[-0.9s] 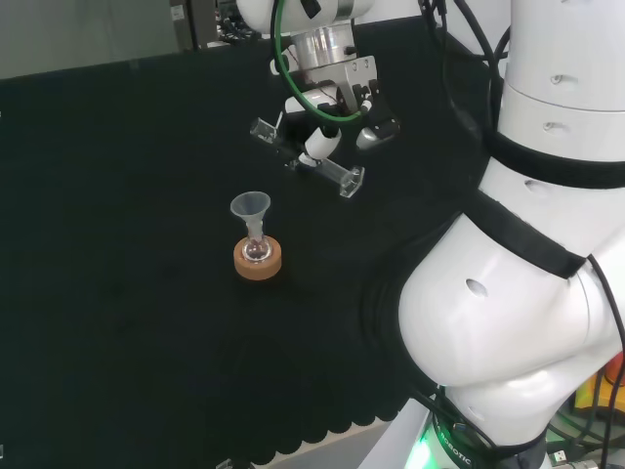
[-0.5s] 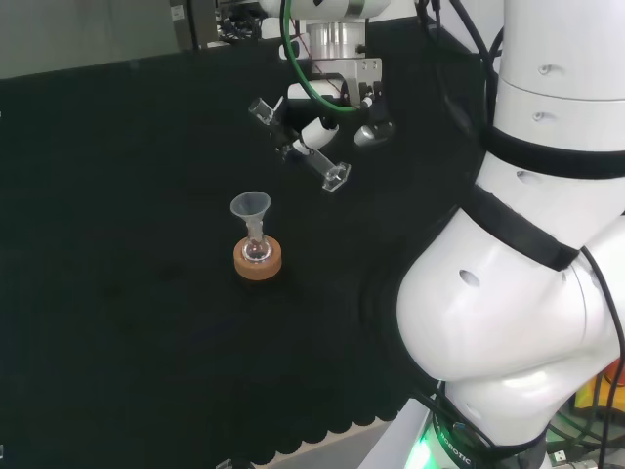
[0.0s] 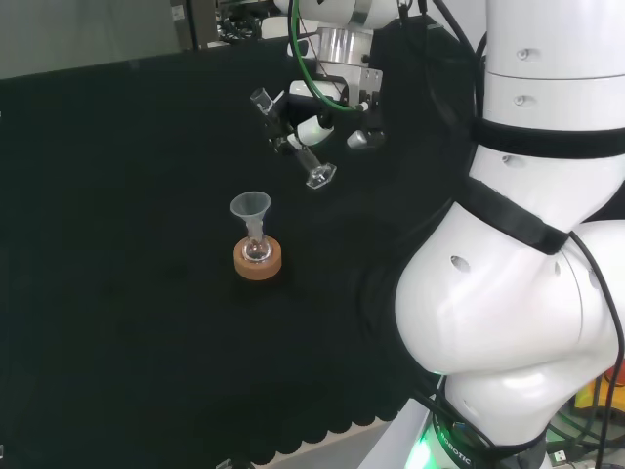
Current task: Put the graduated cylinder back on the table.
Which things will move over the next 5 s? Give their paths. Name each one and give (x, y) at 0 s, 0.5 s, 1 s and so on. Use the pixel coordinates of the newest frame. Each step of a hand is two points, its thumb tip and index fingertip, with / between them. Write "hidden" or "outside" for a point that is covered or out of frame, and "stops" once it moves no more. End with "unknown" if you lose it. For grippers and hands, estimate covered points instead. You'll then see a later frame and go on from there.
clear graduated cylinder: (291, 137) (281, 128) (271, 126) (266, 126) (266, 127) (269, 128) (270, 130) stops
robot hand: (276, 148)/(267, 122) (269, 137)/(262, 113) (259, 134)/(251, 114) (255, 133)/(246, 115) (255, 134)/(248, 116) (257, 135)/(250, 117) (258, 137)/(251, 120) (258, 140)/(249, 122) (259, 141)/(247, 123) (261, 135)/(249, 111) (267, 119)/(256, 87)

